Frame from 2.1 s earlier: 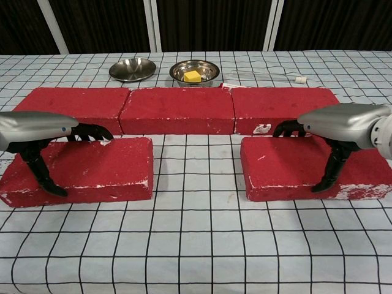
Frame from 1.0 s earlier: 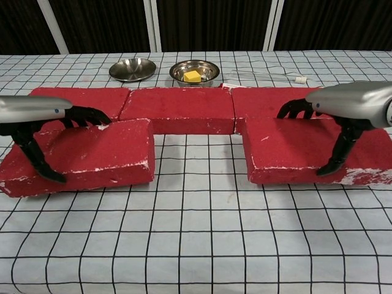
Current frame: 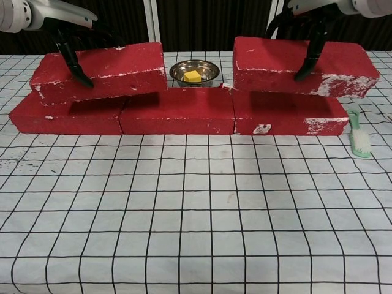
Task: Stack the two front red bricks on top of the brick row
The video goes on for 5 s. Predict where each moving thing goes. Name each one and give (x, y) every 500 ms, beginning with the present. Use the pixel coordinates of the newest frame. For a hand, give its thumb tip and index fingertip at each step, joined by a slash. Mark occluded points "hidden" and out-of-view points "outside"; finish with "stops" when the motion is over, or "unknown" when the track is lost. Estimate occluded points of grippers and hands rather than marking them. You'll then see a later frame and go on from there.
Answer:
red brick: (101, 73) (107, 80) (113, 84) (117, 86) (118, 88) (117, 90) stops
red brick with white chipped patch: (303, 67) (273, 79) (266, 85) (263, 86) (262, 88) (257, 90) (255, 92) (254, 92) (249, 91) (244, 93) (244, 92)
left robot hand: (93, 86)/(124, 46) (99, 93)/(132, 55) (105, 98)/(139, 59) (107, 100)/(145, 62) (108, 101)/(145, 64) (107, 102)/(145, 65) stops
right robot hand: (295, 78)/(267, 39) (266, 90)/(239, 55) (259, 96)/(234, 62) (257, 97)/(232, 62) (255, 100)/(232, 64) (249, 102)/(225, 66) (247, 104)/(224, 69) (246, 105)/(222, 69) (243, 103)/(219, 67) (237, 105)/(215, 69) (237, 104)/(215, 68)

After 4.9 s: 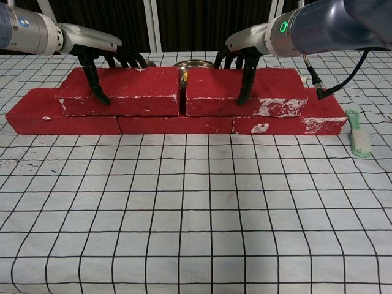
right robot hand: (238, 104)/(216, 68) (235, 104)/(213, 68) (233, 104)/(211, 69) (232, 105)/(209, 67) (231, 104)/(210, 65) stops

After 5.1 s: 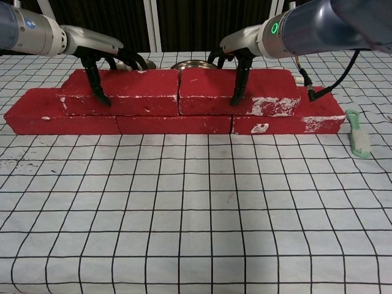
left robot hand: (110, 105)/(148, 69) (110, 103)/(148, 66) (108, 102)/(146, 64) (106, 100)/(144, 63) (105, 100)/(143, 62) (106, 101)/(143, 63) (107, 101)/(144, 64) (104, 97)/(141, 59) (96, 89)/(136, 51) (57, 86)/(102, 42) (5, 111)/(55, 67)
right robot hand: (231, 104)/(209, 62) (232, 105)/(208, 63) (232, 105)/(208, 64) (233, 107)/(209, 65) (232, 106)/(208, 65) (231, 104)/(207, 63) (231, 104)/(207, 62) (230, 102)/(207, 58) (228, 92)/(205, 48) (287, 61)/(274, 15) (391, 77)/(378, 34)

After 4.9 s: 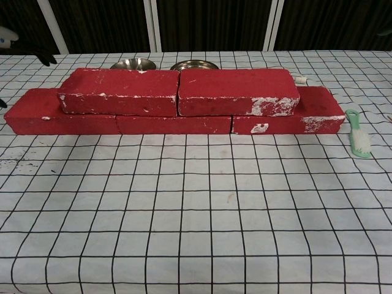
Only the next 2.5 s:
left robot hand: (6, 107)/(56, 62) (2, 130)/(50, 88) (11, 138)/(58, 92) (15, 140)/(61, 94) (11, 136)/(60, 90) (4, 116)/(31, 71)

